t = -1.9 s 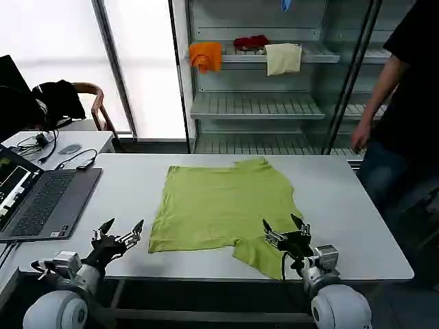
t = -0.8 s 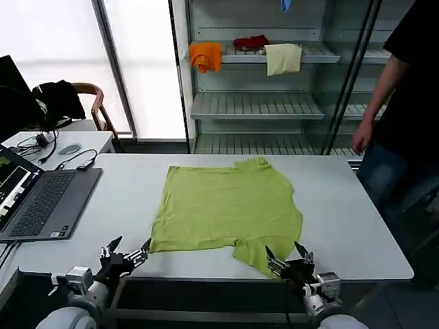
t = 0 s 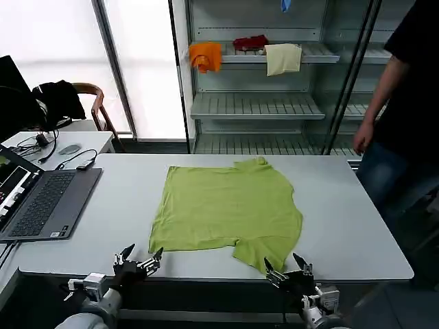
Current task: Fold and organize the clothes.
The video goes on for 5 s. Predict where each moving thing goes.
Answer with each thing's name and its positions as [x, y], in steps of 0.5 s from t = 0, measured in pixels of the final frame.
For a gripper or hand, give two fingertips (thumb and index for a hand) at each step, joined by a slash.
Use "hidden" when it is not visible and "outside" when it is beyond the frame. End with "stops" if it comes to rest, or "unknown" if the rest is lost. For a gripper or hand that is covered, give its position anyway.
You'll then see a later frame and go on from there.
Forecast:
green T-shirt: [229, 209] [229, 209] [229, 209] [229, 209] [229, 207] [229, 202] [228, 197] [228, 193] stops
robot's left gripper: [138, 245]/[162, 247] [143, 246]/[165, 249] [155, 247]/[155, 247] [156, 245]/[156, 245] [154, 235]/[155, 235] [156, 214]/[156, 214] [157, 203]/[158, 204] [149, 205]/[170, 206] [147, 204]/[168, 206] [148, 209]/[169, 212] [148, 213]/[170, 216]
robot's right gripper: [265, 255]/[289, 251] [261, 258]/[286, 254] [271, 256]/[271, 256] [271, 251]/[271, 251] [276, 235]/[276, 235] [272, 207]/[272, 207] [270, 189]/[270, 189] [257, 185]/[278, 182] [258, 179]/[280, 176] [265, 186]/[287, 183] [278, 202]/[301, 200]

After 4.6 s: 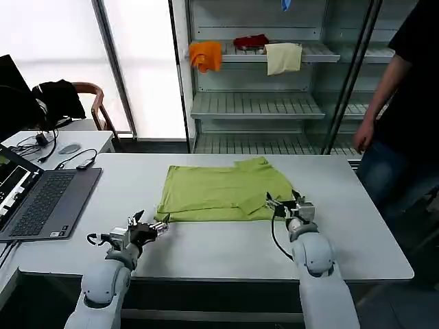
green T-shirt: [228, 193] [228, 193] [228, 193] [227, 194] [221, 200] [213, 217] [208, 230] stops
human hand: [366, 146]/[359, 153] [367, 147]/[360, 154] [368, 148]/[361, 155] [369, 149]/[362, 156] [370, 149]/[362, 156] [371, 150]/[363, 157] [391, 66]/[388, 74] outside outside outside outside
robot's left gripper: [147, 211]/[169, 214] [149, 213]/[171, 216] [161, 218]/[161, 218] [162, 217]/[162, 217] [154, 220]/[154, 220] [138, 241]/[138, 241] [116, 258]/[142, 260] [112, 253]/[138, 255] [116, 222]/[141, 224] [129, 198]/[152, 201] [137, 192]/[157, 196]
robot's right gripper: [268, 190]/[290, 187] [280, 205]/[302, 203] [293, 212]/[293, 212] [291, 213]/[291, 213] [286, 216]/[286, 216] [280, 237]/[280, 237] [267, 257]/[292, 252] [267, 244]/[293, 239] [252, 215]/[278, 210] [247, 190]/[270, 186] [242, 181]/[263, 178]

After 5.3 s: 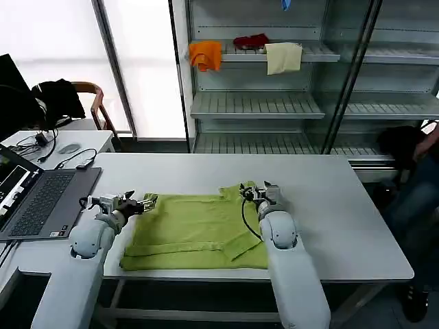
green T-shirt: [208, 230] [208, 230] [208, 229] [207, 228] [206, 230] [205, 234] [205, 239] stops
robot's left gripper: [137, 192]/[157, 196] [143, 194]/[157, 196] [152, 196]/[153, 196] [152, 192]/[152, 192] [150, 192]/[150, 192] [146, 204]/[146, 204] [144, 214]/[144, 214] [144, 222]/[144, 223] [135, 223]/[156, 228] [129, 222]/[151, 225] [121, 229]/[144, 228]
robot's right gripper: [241, 181]/[262, 178] [245, 182]/[260, 179] [250, 184]/[250, 184] [246, 181]/[246, 181] [240, 176]/[240, 176] [250, 191]/[250, 191] [256, 204]/[256, 204] [258, 213]/[258, 213] [257, 220]/[280, 215] [271, 210]/[296, 205] [268, 195]/[293, 192]

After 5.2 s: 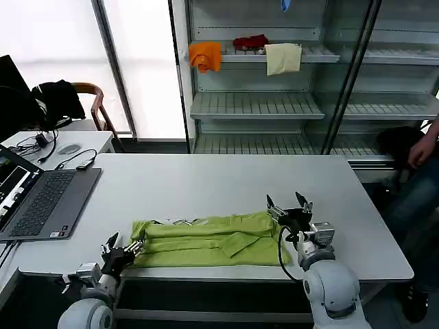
green T-shirt: [206, 241] [206, 241] [207, 240] [196, 239] [164, 235] [136, 230] [155, 233] [164, 233] stops
human hand: [420, 161]/[413, 168] outside outside outside outside outside outside outside outside outside [429, 141]/[423, 147]
robot's left gripper: [121, 232]/[144, 230] [137, 236]/[137, 236] [143, 236]/[143, 236] [135, 227]/[135, 227] [96, 212]/[96, 212] [71, 197]/[71, 197] [129, 199]/[130, 199] [177, 210]/[177, 210] [184, 218]/[207, 227] [200, 223]/[222, 232] [172, 212]/[195, 217]
robot's right gripper: [267, 192]/[292, 189] [265, 192]/[290, 189] [266, 191]/[291, 188] [268, 191]/[293, 188] [267, 195]/[292, 191] [266, 200]/[290, 196] [267, 202]/[291, 197] [269, 203]/[293, 199] stops

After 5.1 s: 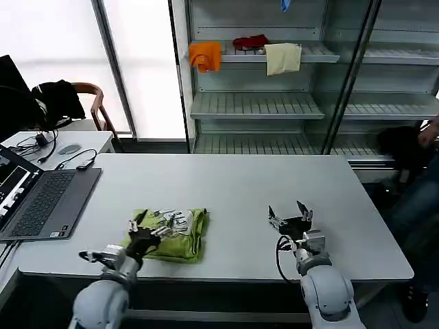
green T-shirt: [164, 235] [164, 235] [165, 235] [152, 231] [139, 227] [127, 222] [117, 216] [127, 215] [165, 222] [192, 225] [197, 226]
human hand: [429, 141]/[423, 147] [425, 136]/[419, 141] [396, 135]/[387, 140] [402, 138]/[393, 143] [407, 141]/[400, 147] [411, 143]/[404, 149] outside outside [435, 124]/[429, 123] [433, 124]/[427, 125] [430, 125]/[424, 127]
robot's left gripper: [158, 211]/[182, 215] [129, 217]/[152, 217] [134, 224]/[142, 224] [144, 227]/[144, 227] [137, 225]/[137, 225] [88, 198]/[88, 199] [79, 180]/[80, 180] [144, 203]/[145, 204] [188, 209]/[189, 209] [209, 203]/[232, 212] [212, 201]/[236, 210]
robot's right gripper: [270, 203]/[294, 198] [267, 200]/[291, 195] [263, 200]/[287, 194] [265, 199]/[289, 194] [266, 197]/[291, 192] [266, 199]/[290, 193] [271, 203]/[295, 198] [279, 206]/[303, 201] [278, 203]/[302, 199] [272, 201]/[296, 197] [251, 205]/[274, 201]

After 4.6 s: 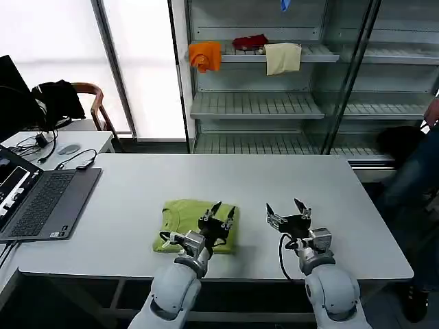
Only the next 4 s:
green T-shirt: [197, 226] [197, 226] [197, 226] [199, 226] [209, 226] [226, 226] [238, 226] stops
robot's left gripper: [214, 203]/[237, 211] [203, 201]/[227, 208] [143, 194]/[167, 197] [117, 191]/[141, 191] [110, 191]/[136, 191] [111, 193]/[136, 194] [113, 193]/[138, 194] [113, 196]/[137, 196] [115, 199]/[139, 200]
robot's right gripper: [269, 201]/[293, 196] [243, 207]/[265, 204] [223, 221]/[238, 219] [228, 225]/[228, 225] [238, 221]/[238, 221] [261, 219]/[261, 219] [264, 216]/[285, 214] [296, 206]/[319, 203] [314, 204]/[339, 200]

